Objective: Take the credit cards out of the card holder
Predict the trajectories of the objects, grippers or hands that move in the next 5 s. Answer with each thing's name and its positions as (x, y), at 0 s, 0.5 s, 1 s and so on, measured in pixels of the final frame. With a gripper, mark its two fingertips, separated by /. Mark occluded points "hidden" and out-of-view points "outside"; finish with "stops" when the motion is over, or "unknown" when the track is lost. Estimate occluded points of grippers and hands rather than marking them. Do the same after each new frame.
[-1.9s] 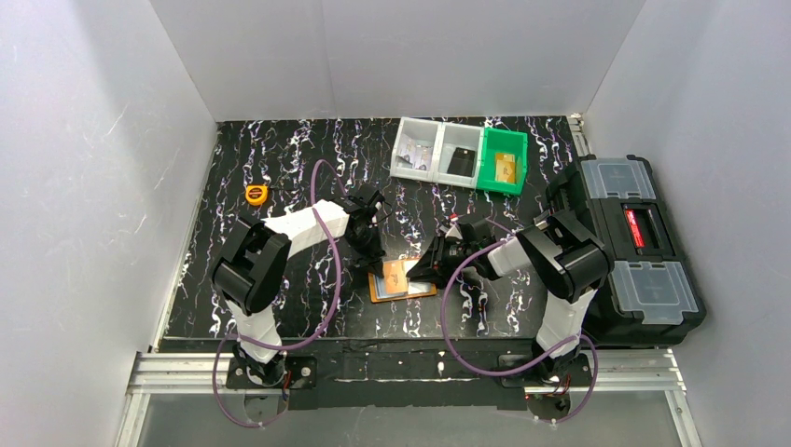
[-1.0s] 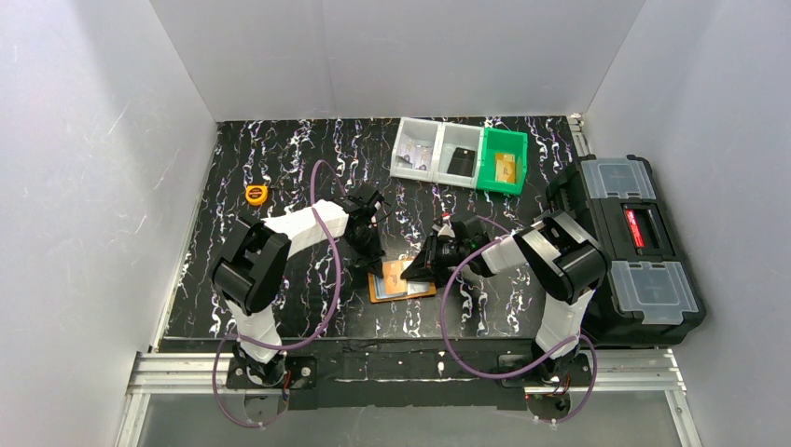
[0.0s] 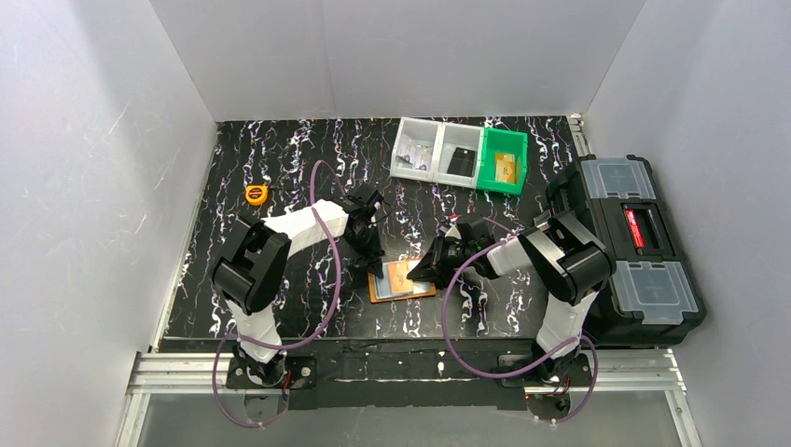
orange credit card: (399, 277) (400, 277) (399, 277) (394, 277) (394, 277) (394, 277) (397, 277) (406, 276) (414, 275) (413, 267) (411, 258)
robot's left gripper: (380, 275)/(380, 275) (380, 275)/(380, 275) (380, 275)/(380, 275) (380, 275)/(380, 275) (380, 275)/(380, 275) (380, 275)/(380, 275) (380, 276)/(380, 276) (380, 276)/(380, 276) (380, 276)/(380, 276) (369, 271)/(379, 269) (368, 244)/(390, 236)
robot's right gripper: (409, 276)/(410, 277) (411, 275)/(413, 277) (414, 276)/(415, 277) (406, 273)/(408, 276) (403, 274)/(405, 276) (402, 275)/(403, 275) (409, 274)/(409, 274) (417, 275)/(417, 275) (425, 273)/(425, 273) (425, 267)/(425, 267) (419, 248)/(419, 248)

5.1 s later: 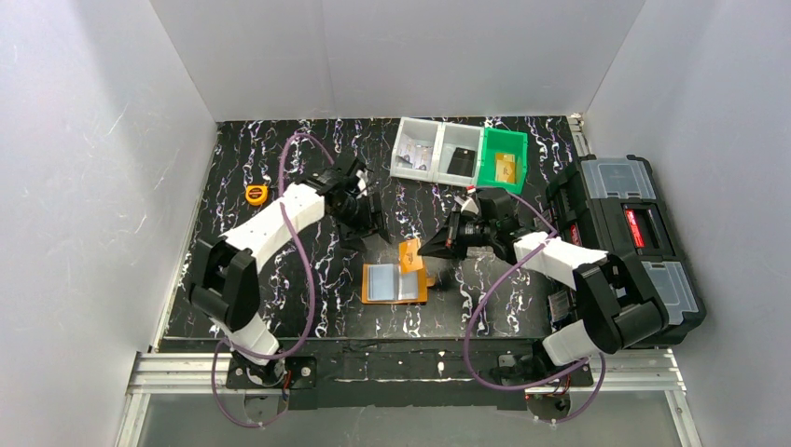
orange credit card: (410, 256) (410, 245) (410, 234) (410, 223) (412, 216) (439, 186) (486, 164) (504, 163) stops
robot's left gripper: (368, 248)/(390, 241) (383, 241)/(398, 230) (403, 224)/(403, 224) (407, 214)/(407, 214) (409, 211)/(411, 205) (375, 225)/(400, 207) (351, 241)/(382, 230) (348, 240)/(380, 230) stops
robot's right gripper: (419, 251)/(419, 251) (415, 237)/(415, 237) (414, 231)/(414, 232) (413, 218)/(415, 230) (413, 222)/(413, 222) (436, 188)/(436, 188) (496, 168)/(496, 168) (505, 156)/(505, 156) (503, 159)/(503, 159) (498, 159)/(509, 162) (501, 133)/(519, 141)

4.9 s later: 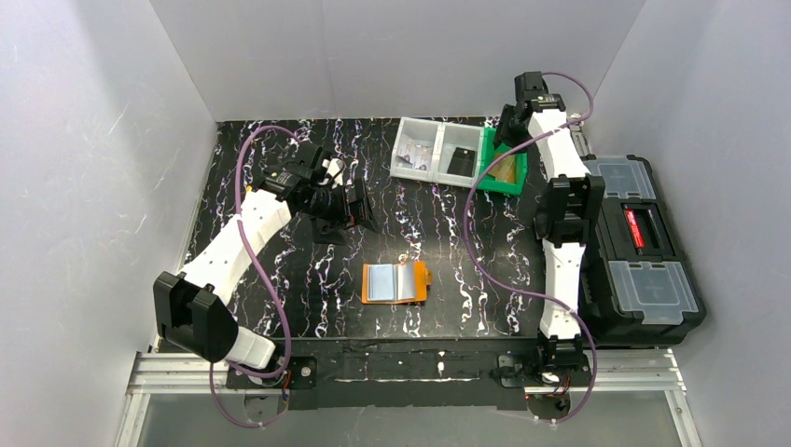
robot's left gripper: (348, 240)/(379, 230) (343, 242)/(375, 232) (330, 264)/(363, 253) (320, 261)/(353, 249) (319, 262)/(352, 250) (326, 271)/(352, 260) (357, 279)/(369, 275) (370, 278)/(378, 276) (373, 283)/(380, 281) (378, 289)/(384, 287) (380, 288)/(380, 288)
robot's right gripper: (497, 146)/(513, 151) (489, 161)/(507, 170) (412, 255)/(428, 258) (379, 280)/(400, 279) (374, 288)/(398, 285) (385, 288)/(395, 287) (388, 290)/(388, 290) (388, 290)/(388, 290) (388, 289)/(388, 289) (387, 290)/(387, 290) (384, 280)/(391, 282)

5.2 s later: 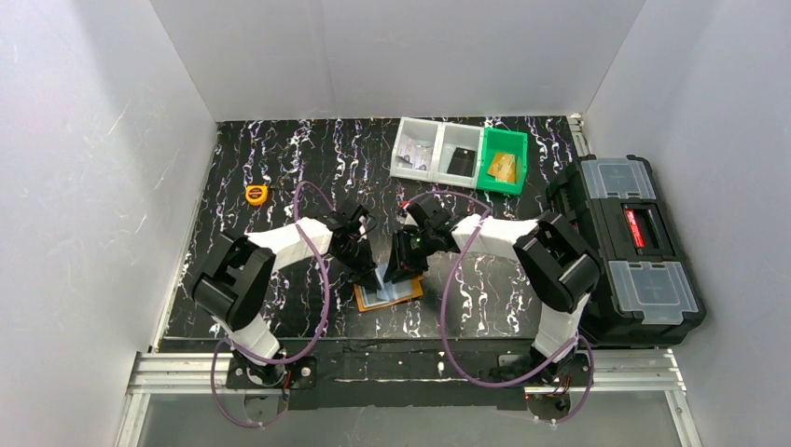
robot's left gripper: (380, 288)/(380, 288) (381, 283)/(384, 282) (397, 270)/(405, 267) (400, 273)/(413, 269) (398, 266)/(413, 262) (365, 261)/(371, 259) (364, 276)/(365, 276) (369, 280)/(369, 280) stops
robot's right gripper: (384, 279)/(391, 281) (394, 262)/(407, 264) (412, 259)/(426, 260) (421, 265)/(435, 267) (418, 268)/(432, 270) (397, 271)/(407, 272) (384, 276)/(391, 278) (387, 283)/(394, 285) stops

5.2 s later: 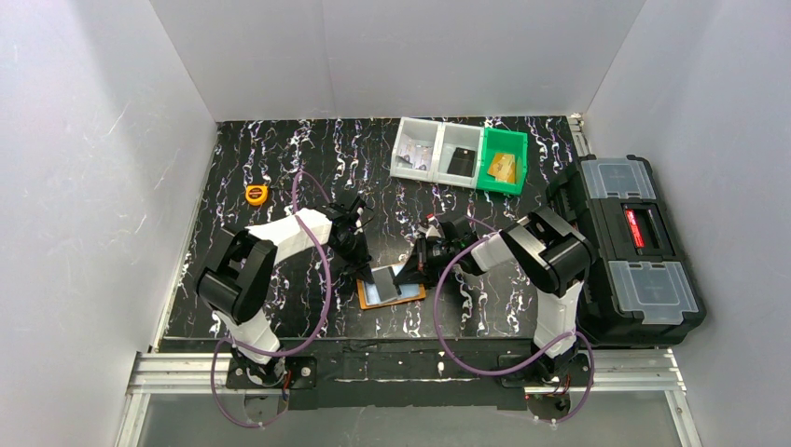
black credit card: (386, 284) (388, 283) (390, 282) (393, 281) (403, 277) (408, 262) (427, 219) (446, 176) (460, 144) (460, 150) (461, 157)
robot's left gripper: (372, 282)/(372, 282) (371, 282)/(371, 282) (372, 282)/(372, 282) (371, 282)/(371, 282) (371, 282)/(371, 282) (372, 264)/(376, 263) (352, 250)/(387, 244) (348, 250)/(382, 245) stops
robot's right gripper: (395, 281)/(395, 281) (397, 280)/(399, 282) (392, 281)/(395, 283) (401, 277)/(401, 277) (409, 273)/(409, 274) (412, 256)/(413, 256) (433, 219)/(433, 219) (462, 153)/(462, 153) (463, 138)/(463, 138) (461, 150)/(465, 153) (458, 134)/(474, 145)

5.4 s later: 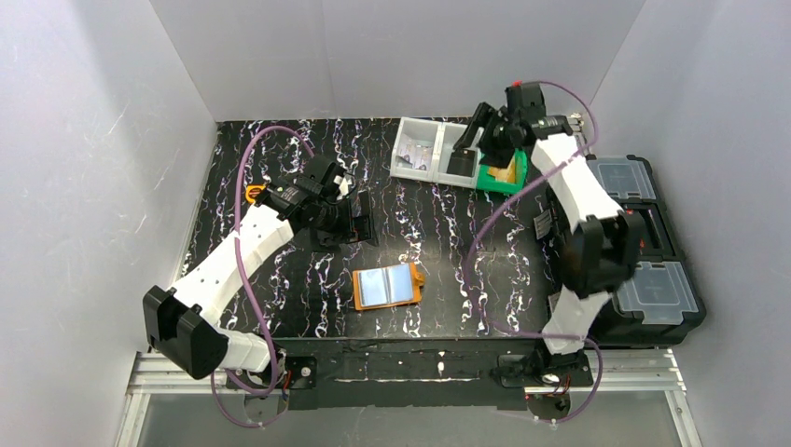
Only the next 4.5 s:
robot's left gripper: (343, 248)/(378, 243) (329, 263)/(364, 256) (311, 276)/(346, 265) (312, 277)/(346, 266) (316, 281)/(350, 269) (329, 286)/(356, 276) (356, 290)/(364, 288) (363, 291)/(369, 289) (371, 287)/(371, 287) (376, 286)/(376, 286)
robot's right gripper: (455, 146)/(479, 161) (414, 252)/(442, 258) (373, 284)/(402, 283) (365, 292)/(393, 288) (372, 294)/(385, 292) (381, 293)/(383, 293) (380, 294)/(381, 294) (380, 294)/(381, 294) (383, 289)/(386, 289) (387, 265)/(398, 265)

